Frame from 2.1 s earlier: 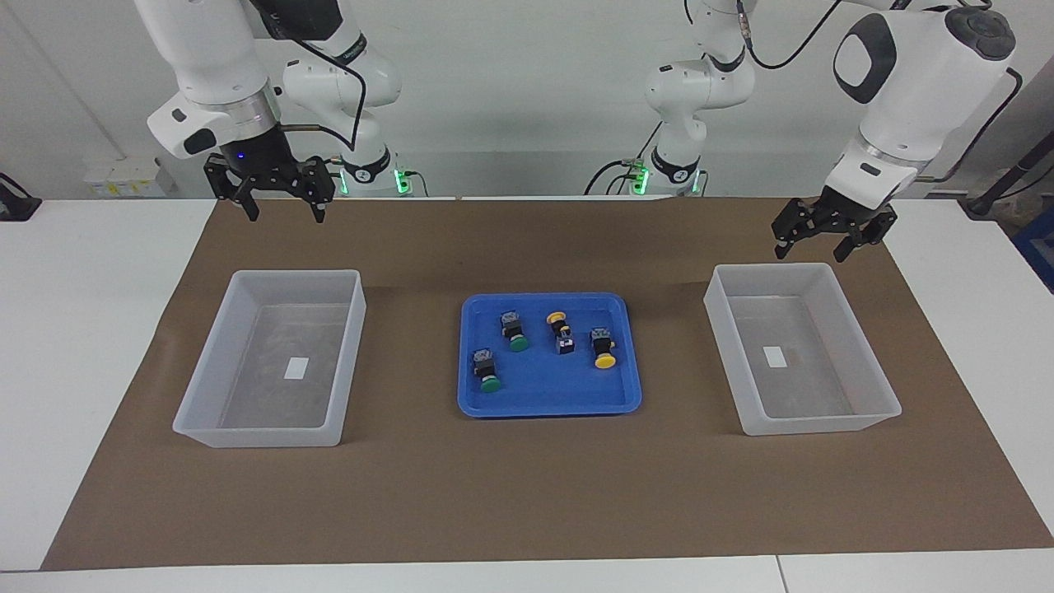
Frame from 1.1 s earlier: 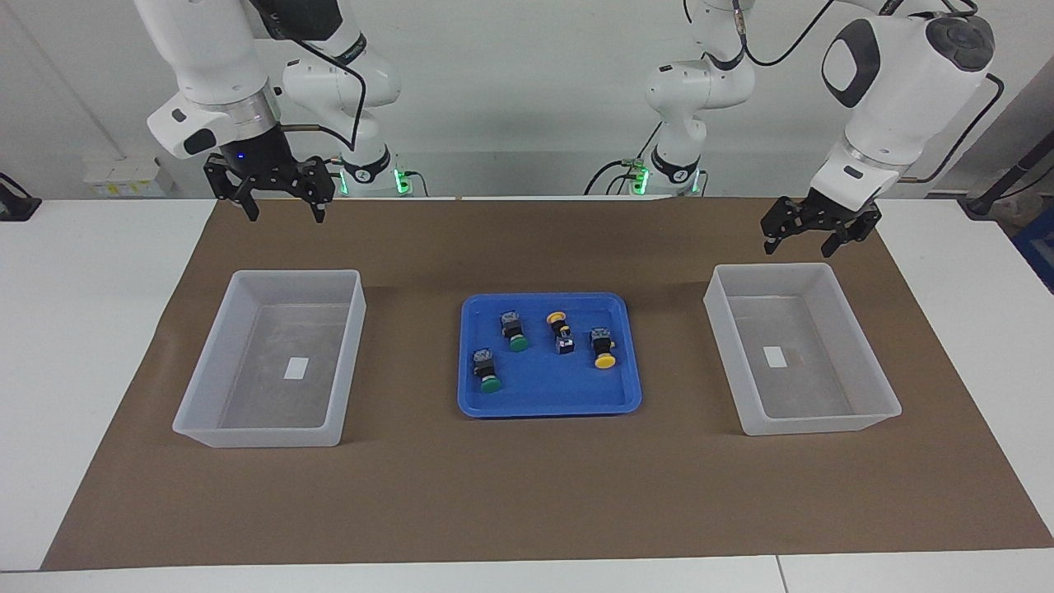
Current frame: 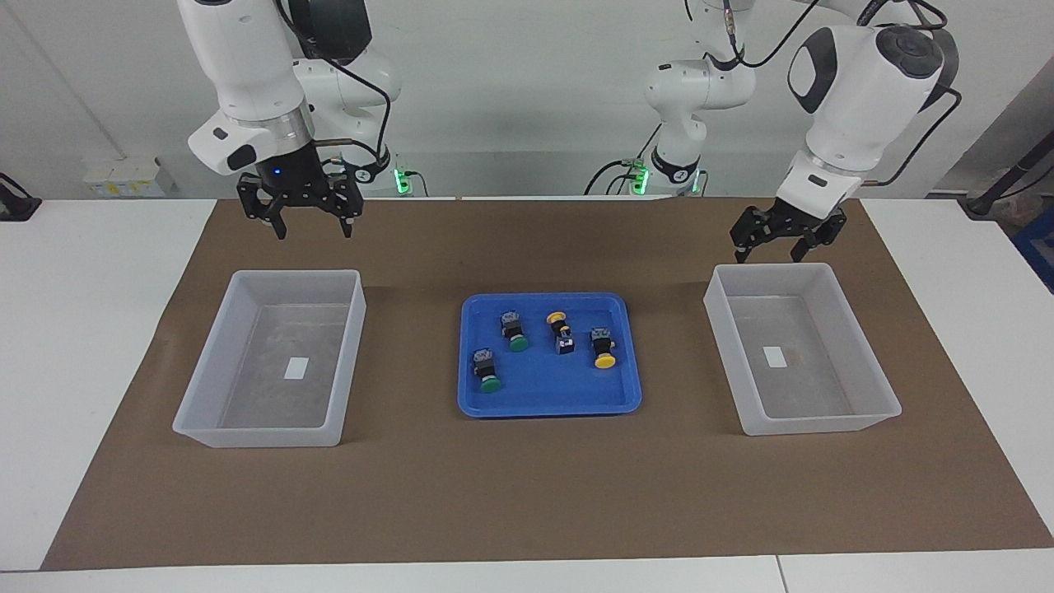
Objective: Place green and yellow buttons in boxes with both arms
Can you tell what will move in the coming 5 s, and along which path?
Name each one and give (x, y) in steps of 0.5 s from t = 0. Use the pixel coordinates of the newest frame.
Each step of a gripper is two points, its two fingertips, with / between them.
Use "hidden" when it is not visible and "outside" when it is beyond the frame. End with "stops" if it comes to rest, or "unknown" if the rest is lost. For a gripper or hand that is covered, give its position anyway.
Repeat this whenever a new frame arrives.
green push button: (486, 371) (486, 371) (486, 371) (486, 371) (486, 371) (486, 371) (487, 370) (490, 367) (462, 354) (393, 336) (325, 333)
yellow push button: (603, 348) (603, 348) (603, 348) (603, 348) (603, 348) (603, 348) (602, 348) (602, 348) (618, 348) (660, 352) (716, 355)
robot's left gripper: (743, 260)/(795, 258) (677, 283)/(724, 274) (618, 306)/(659, 295) (599, 311)/(640, 302) (585, 331)/(625, 322) (581, 342)/(618, 336) (584, 345)/(610, 340) (588, 348)/(605, 344) (598, 348)/(616, 344) (647, 347)/(666, 342) (712, 350)/(732, 347)
robot's right gripper: (284, 235)/(345, 233) (331, 273)/(390, 267) (399, 331)/(453, 321) (443, 354)/(492, 341) (460, 365)/(506, 350) (469, 374)/(510, 359) (473, 378)/(507, 365) (479, 376)/(498, 368) (461, 358)/(483, 352) (375, 338)/(400, 336) (309, 325)/(333, 326)

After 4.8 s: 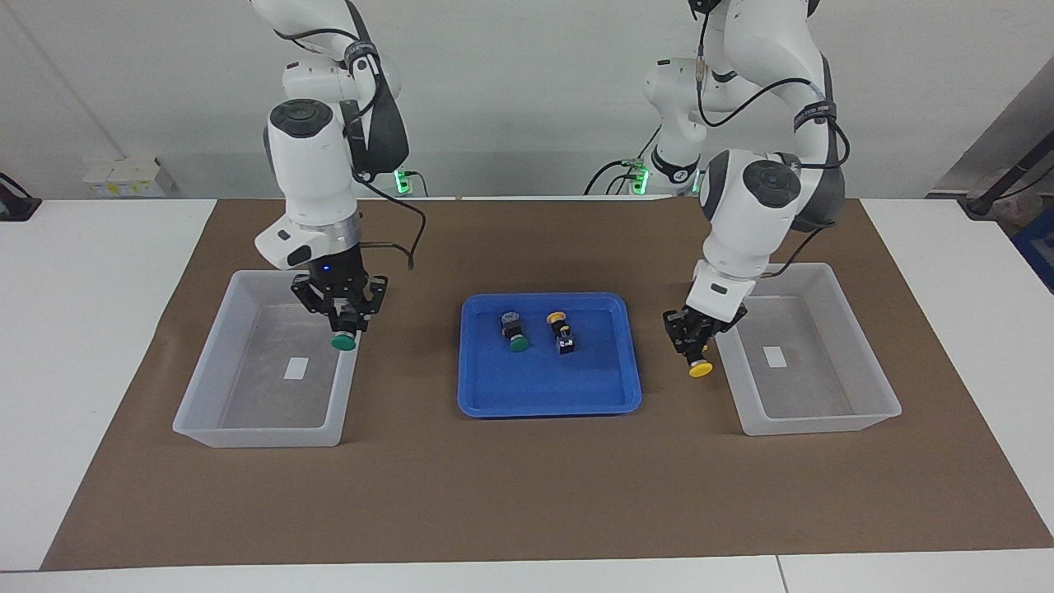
green push button: (344, 328) (295, 340) (268, 363) (266, 390) (263, 402) stops
yellow push button: (695, 356) (747, 355) (778, 354) (775, 355) (763, 358) stops
robot's left gripper: (682, 350)/(701, 346) (746, 349)/(767, 347) (772, 345)/(793, 343) (759, 351)/(777, 350) (756, 350)/(777, 348) (770, 340)/(796, 339) (785, 325)/(810, 323) (701, 324)/(724, 318) (632, 330)/(653, 323) (592, 331)/(611, 325) (561, 343)/(580, 337)
robot's right gripper: (335, 328)/(360, 328) (271, 330)/(295, 328) (268, 371)/(291, 369) (252, 391)/(275, 390) (256, 405)/(279, 403) (238, 403)/(289, 399) (250, 342)/(306, 338) (343, 310)/(396, 299) (439, 322)/(484, 303) (477, 337)/(518, 319) (499, 335)/(534, 319)

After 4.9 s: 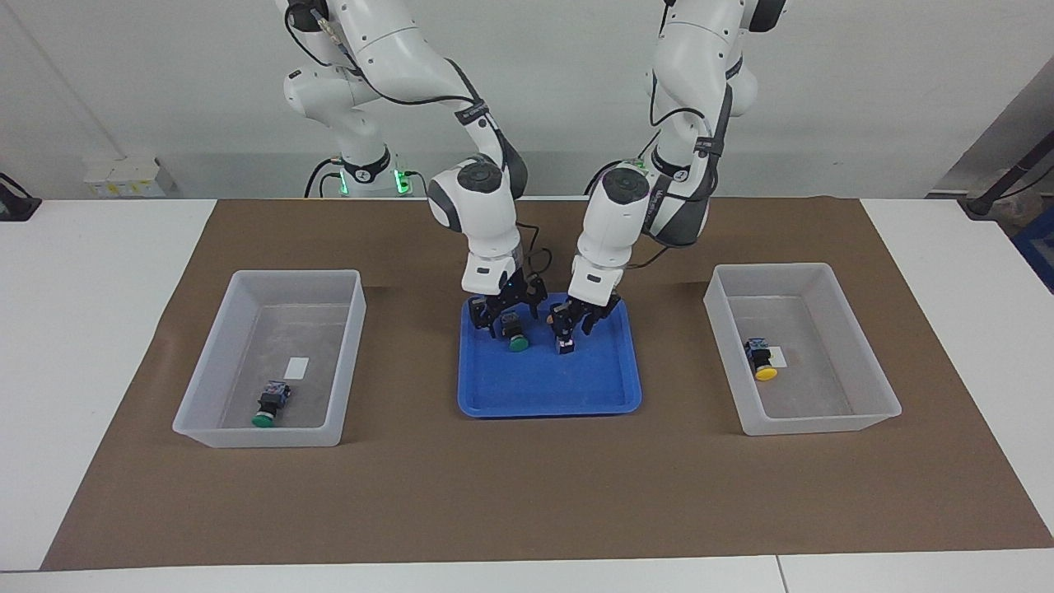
green push button: (514, 331) (514, 331) (479, 332) (387, 327) (312, 338) (281, 368) (278, 393) (286, 403) stops
yellow push button: (560, 331) (557, 331) (552, 332) (552, 333) (552, 333) (552, 333) (555, 335) (578, 337) (640, 330) (720, 320) (782, 316)
robot's left gripper: (565, 341)/(584, 335) (555, 341)/(574, 335) (548, 339)/(568, 332) (540, 337)/(564, 329) (536, 335)/(561, 329) (537, 336)/(561, 331) (545, 338)/(559, 335) (563, 341)/(576, 337) (628, 333)/(642, 328) (710, 319)/(726, 316) (775, 311)/(792, 310)
robot's right gripper: (493, 336)/(532, 319) (503, 337)/(520, 329) (472, 341)/(491, 335) (379, 323)/(401, 320) (301, 334)/(323, 334) (275, 368)/(297, 368) (272, 390)/(293, 390) (277, 399)/(298, 399) (264, 396)/(309, 396) (246, 379)/(298, 380) (229, 297)/(286, 298)

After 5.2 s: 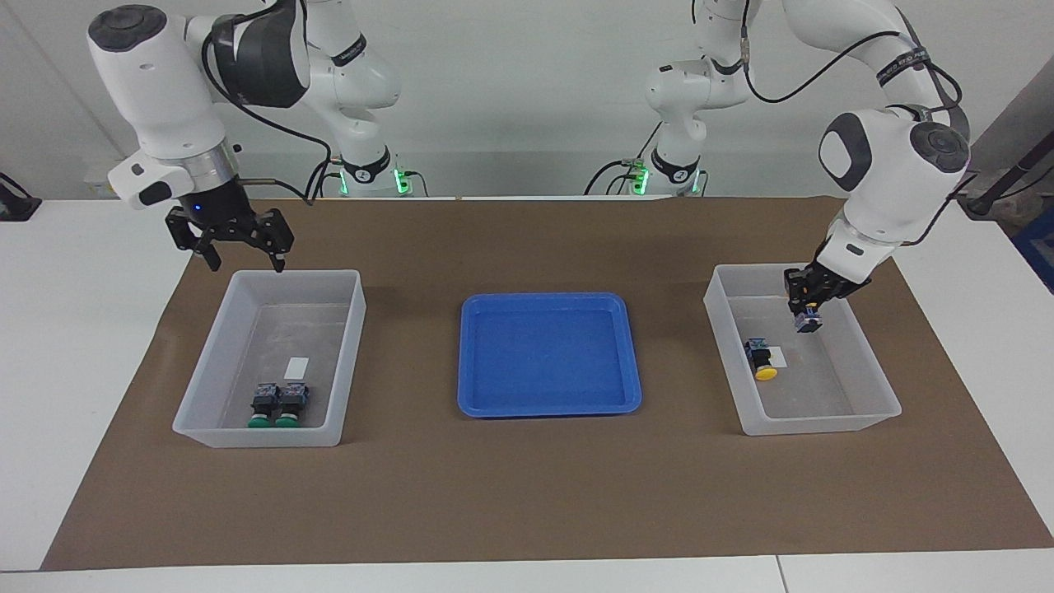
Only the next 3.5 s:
yellow push button: (805, 315) (807, 316) (796, 316) (778, 324) stops
robot's left gripper: (795, 309)/(811, 308) (798, 314)/(813, 313) (787, 315)/(801, 314) (787, 312)/(807, 310) (799, 300)/(821, 298) (809, 273)/(834, 272) (807, 228)/(854, 228) (802, 198)/(859, 198)
robot's right gripper: (219, 267)/(278, 269) (212, 240)/(274, 242) (248, 238)/(309, 239) stops

